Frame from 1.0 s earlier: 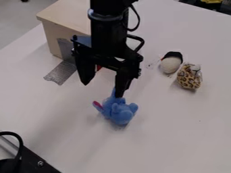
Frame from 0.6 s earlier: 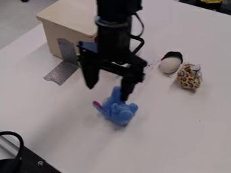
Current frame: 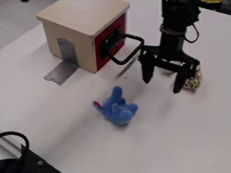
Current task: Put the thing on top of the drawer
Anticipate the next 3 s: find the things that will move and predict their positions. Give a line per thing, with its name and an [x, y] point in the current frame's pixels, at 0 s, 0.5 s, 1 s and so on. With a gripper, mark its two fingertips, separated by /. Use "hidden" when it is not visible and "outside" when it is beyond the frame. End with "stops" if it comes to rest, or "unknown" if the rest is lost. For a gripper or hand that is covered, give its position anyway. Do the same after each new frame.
leopard-print plush toy: [189, 77] [189, 77] [189, 77] [186, 80] [163, 30] [121, 3] [86, 4]
black robot gripper: [147, 83]/[175, 93] [173, 70]/[200, 80] [178, 73]/[202, 84] [176, 80]/[194, 90] [152, 33]/[172, 41] [111, 7]/[131, 12] [77, 8]/[95, 14]

